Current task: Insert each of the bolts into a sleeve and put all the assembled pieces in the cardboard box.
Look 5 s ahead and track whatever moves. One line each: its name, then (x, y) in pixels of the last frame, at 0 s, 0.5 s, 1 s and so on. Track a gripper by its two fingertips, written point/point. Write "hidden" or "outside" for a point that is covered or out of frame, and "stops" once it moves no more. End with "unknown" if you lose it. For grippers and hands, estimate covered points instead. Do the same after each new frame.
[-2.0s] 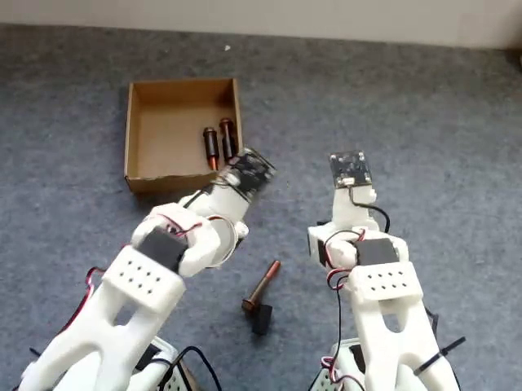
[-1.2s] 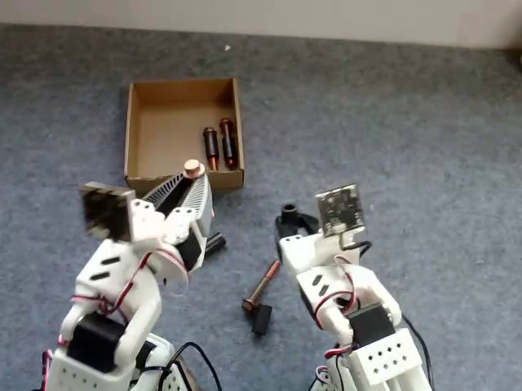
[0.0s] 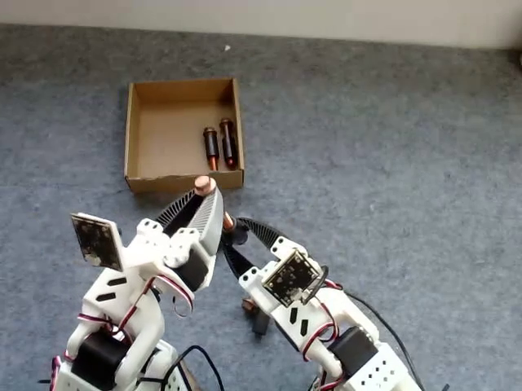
copper bolt: (217, 206) (232, 234) (246, 234) (259, 224) (249, 195) (231, 175) (213, 174) (202, 173) hidden hidden hidden
black sleeve: (236, 232) (232, 234) (245, 233) (258, 224) (248, 194) hidden hidden hidden hidden hidden hidden
left gripper: (197, 190)/(216, 188) (212, 219)/(257, 231) (176, 221)/(219, 225) (133, 236)/(162, 235) (134, 252)/(147, 256) stops
right gripper: (224, 236)/(241, 220) (224, 237)/(241, 221) (234, 232)/(251, 220) (245, 222)/(264, 211) (234, 192)/(254, 181) (219, 171)/(238, 161) (207, 167)/(225, 158) (214, 174)/(232, 165) (252, 210)/(272, 203) (281, 252)/(303, 249) (290, 272)/(317, 273)

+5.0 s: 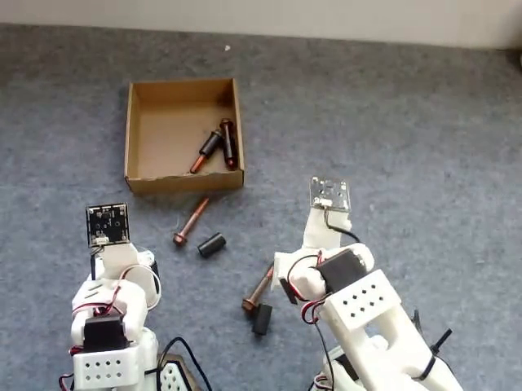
black sleeve: (262, 319) (262, 319) (262, 319) hidden hidden hidden hidden (311, 240) (341, 228) stops
left gripper: (137, 251)/(148, 253) (137, 251)/(148, 253) (137, 251)/(148, 253) (137, 251)/(148, 253) (137, 251)/(148, 253) (137, 251)/(148, 253) (137, 254)/(148, 257) (141, 253)/(154, 257) (152, 236)/(170, 245) (163, 221)/(187, 235) (174, 219)/(193, 231)
right gripper: (290, 272)/(317, 273) (262, 302)/(291, 303) (247, 314)/(275, 315) (252, 315)/(274, 316) (259, 299)/(279, 298) (266, 283)/(284, 280) (281, 258)/(298, 256) (303, 241)/(320, 242) (333, 227)/(350, 232) stops

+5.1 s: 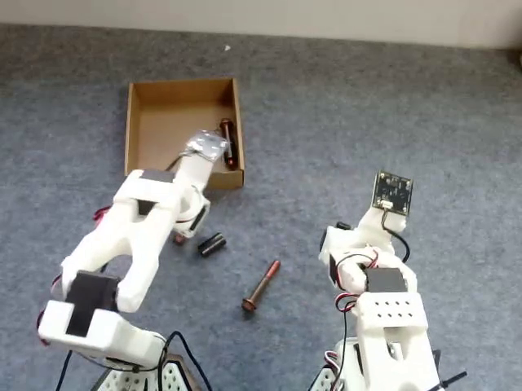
copper bolt: (191, 222) (182, 209) (177, 212) (167, 235) (158, 248) (156, 250) (156, 250) (156, 250) (158, 249) (164, 245) (168, 239)
left gripper: (176, 218)/(194, 231) (177, 211)/(187, 213) (173, 215)/(181, 211) (165, 231)/(180, 215) (156, 237)/(192, 210) (135, 234)/(173, 225) (128, 230)/(150, 250) (143, 232)/(150, 263) (158, 239)/(159, 259) (162, 240)/(162, 250) (165, 235)/(164, 245)

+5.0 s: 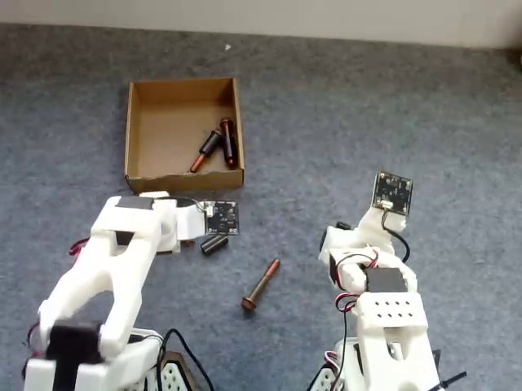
copper bolt: (168, 239) hidden (171, 228) (171, 228) (171, 228) (171, 228) hidden hidden hidden hidden (195, 178)
black sleeve: (342, 231) (342, 232) (336, 236) (302, 233) (275, 231) (278, 240) (286, 237) (294, 233) (295, 232) (291, 234) (263, 235)
left gripper: (165, 235)/(164, 245) (150, 229)/(153, 237) (144, 214)/(152, 217) (140, 190)/(148, 190) (150, 189)/(158, 190) (160, 196)/(169, 199) (168, 208)/(174, 214) (176, 219)/(179, 230) (174, 210)/(177, 220) (176, 195)/(185, 201) (177, 165)/(195, 165)
right gripper: (334, 229)/(351, 234) (334, 230)/(351, 235) (328, 235)/(345, 239) (291, 235)/(312, 234) (263, 234)/(286, 230) (266, 244)/(289, 240) (274, 239)/(297, 237) (282, 235)/(304, 234) (283, 235)/(306, 233) (278, 237)/(301, 234) (252, 239)/(274, 231)

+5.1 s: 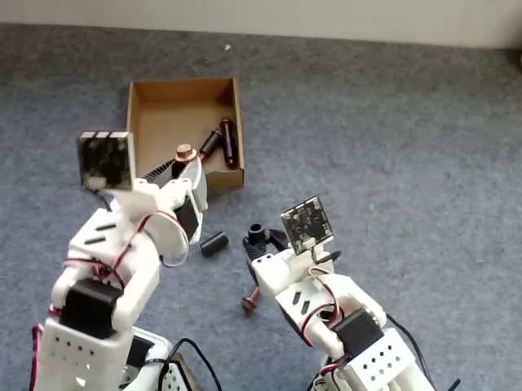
copper bolt: (195, 178) (200, 189) (206, 199) (213, 206) (218, 217) (225, 224) (224, 229) (230, 234) (239, 237) (243, 226) (242, 191)
black sleeve: (257, 235) (244, 236) (232, 236) (232, 241) (233, 243) (237, 255) (238, 261) (239, 254) (242, 243) (242, 223) (240, 187)
left gripper: (177, 159)/(197, 157) (182, 170)/(201, 169) (187, 182)/(205, 180) (193, 189)/(213, 188) (199, 198)/(220, 199) (207, 204)/(228, 207) (206, 209)/(227, 211) (203, 212)/(232, 219) (200, 215)/(239, 227) (189, 220)/(234, 232) (167, 229)/(211, 231)
right gripper: (245, 239)/(268, 231) (232, 239)/(254, 228) (219, 239)/(240, 226) (219, 245)/(240, 230) (221, 249)/(241, 231) (226, 260)/(246, 244) (227, 265)/(246, 250) (229, 258)/(249, 242) (232, 248)/(252, 231) (232, 228)/(253, 211) (228, 190)/(251, 178)

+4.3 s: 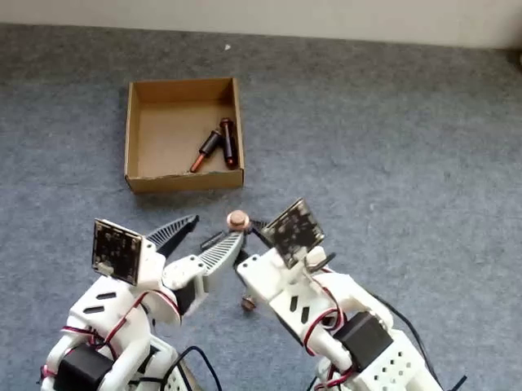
copper bolt: (244, 239) (242, 205) (241, 171) (234, 150) (218, 151) (210, 148) (205, 146) stops
black sleeve: (243, 237) (241, 201) (239, 166) (233, 147) (220, 154) (213, 153) (208, 150) stops
copper bolt with black sleeve: (207, 151) (207, 151) (207, 151) (206, 150) (204, 149) (198, 147) (193, 146) stops
left gripper: (198, 217)/(243, 232) (176, 225)/(220, 232) (154, 234)/(197, 231) (140, 238)/(183, 231) (140, 238)/(183, 231) (133, 235)/(174, 227) (123, 233)/(163, 222) (112, 231)/(153, 216) stops
right gripper: (233, 243)/(254, 224) (229, 205)/(252, 191) (225, 167)/(250, 158) (220, 146)/(245, 140) (213, 149)/(237, 144) (219, 165)/(245, 159) (223, 186)/(253, 180) (207, 218)/(237, 219) (202, 242)/(228, 244) (208, 243)/(229, 243) (232, 239)/(249, 239)

